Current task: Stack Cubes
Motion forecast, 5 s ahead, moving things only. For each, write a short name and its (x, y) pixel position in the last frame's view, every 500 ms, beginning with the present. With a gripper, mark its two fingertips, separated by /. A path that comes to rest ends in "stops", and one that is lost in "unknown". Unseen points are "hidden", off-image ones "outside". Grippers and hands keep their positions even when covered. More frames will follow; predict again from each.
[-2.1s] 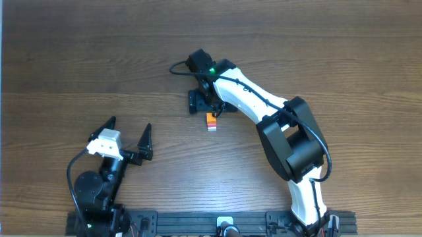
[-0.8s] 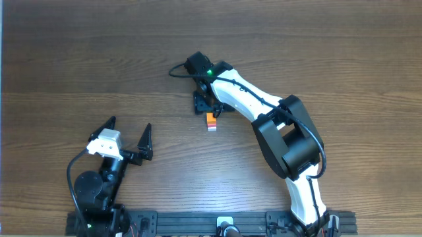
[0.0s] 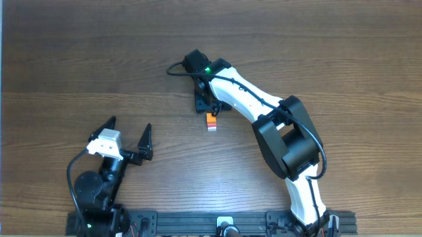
robot's right gripper: (205, 108)/(221, 106) (206, 110)/(220, 108) (210, 109)/(215, 108) (210, 109)/(215, 108) (208, 104)/(214, 103) (210, 98)/(216, 97) (210, 101)/(217, 100) (209, 117)/(216, 116) stops

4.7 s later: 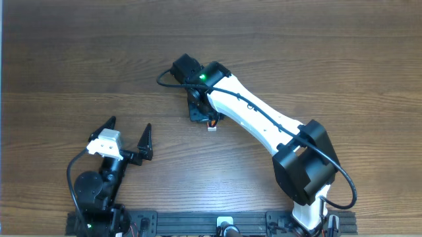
robot's right gripper: (206, 116)/(212, 115) (208, 117)/(214, 116) (208, 116)/(214, 115) (207, 117)/(216, 116) (201, 118)/(222, 116) (200, 116)/(231, 112) (196, 83)/(228, 80) (202, 91)/(230, 87) (200, 92)/(227, 89) (202, 91)/(223, 90) (209, 91)/(216, 90)

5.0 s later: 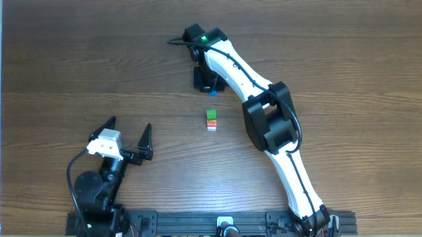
robot's right gripper: (209, 91)/(216, 90) (210, 91)/(215, 90) (210, 91)/(216, 91) (212, 78)/(218, 78) (214, 98)/(220, 97) (216, 110)/(222, 109) (213, 110)/(219, 109) (210, 111)/(215, 110) (208, 112)/(213, 111) stops

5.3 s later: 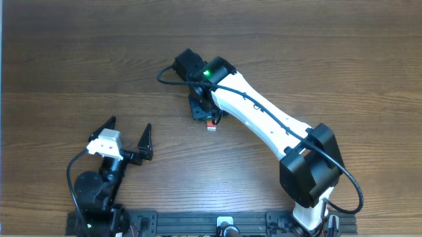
robot's right gripper: (205, 114)/(215, 112) (195, 117)/(226, 109) (199, 97)/(231, 87) (291, 54)/(337, 53) (292, 90)/(330, 92) (298, 102)/(336, 104) (296, 112)/(333, 113) (291, 118)/(327, 119) stops

